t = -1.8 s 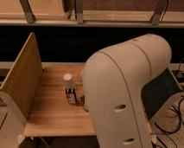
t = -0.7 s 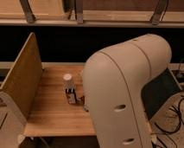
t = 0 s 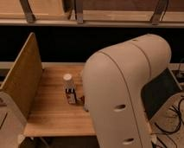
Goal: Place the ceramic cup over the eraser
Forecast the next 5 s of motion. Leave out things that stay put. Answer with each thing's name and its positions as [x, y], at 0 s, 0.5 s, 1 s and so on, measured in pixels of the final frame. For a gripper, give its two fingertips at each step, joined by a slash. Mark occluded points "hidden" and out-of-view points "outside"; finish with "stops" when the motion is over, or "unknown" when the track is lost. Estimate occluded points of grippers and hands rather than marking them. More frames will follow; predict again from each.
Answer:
translucent white cup: [69, 82] [69, 82] [69, 82] [69, 82] hidden [69, 82] [69, 82] [69, 82] [69, 82] [70, 82] [73, 80]
robot's right gripper: [87, 106]/[93, 92] [87, 102]/[93, 88] [85, 90]/[89, 75] [85, 88]/[88, 73] [81, 86]/[82, 71] [77, 82]/[76, 68] [71, 85]/[70, 71] [71, 85]/[69, 72] [69, 87]/[67, 74] [68, 87]/[66, 77] [70, 80]/[70, 79]

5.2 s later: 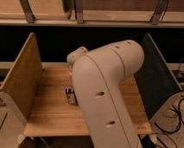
translucent white cup: [75, 78] hidden hidden [86, 71] [78, 72] [72, 75] [71, 76] [69, 77] [67, 81] [67, 84] [69, 86]
robot's right gripper: [73, 77]/[73, 76] [78, 66]/[78, 65] [82, 63]/[82, 62] [85, 66]/[85, 65] [79, 67]/[79, 65] [72, 70]/[72, 69] [70, 71]/[70, 70] [68, 72]/[68, 70] [65, 76]/[65, 74] [65, 79]/[65, 78] [67, 80]/[67, 79]

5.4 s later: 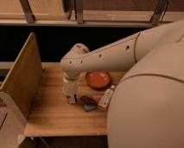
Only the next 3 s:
translucent white cup: [70, 87] [69, 88] [68, 90] [72, 91] [71, 93] [69, 95] [70, 94]
robot's right gripper: [69, 81]/[69, 80] [69, 84]/[69, 83] [68, 85]/[68, 84] [71, 86]/[71, 85] [71, 89]/[72, 88] [67, 94]/[67, 86] [69, 97]/[69, 82]

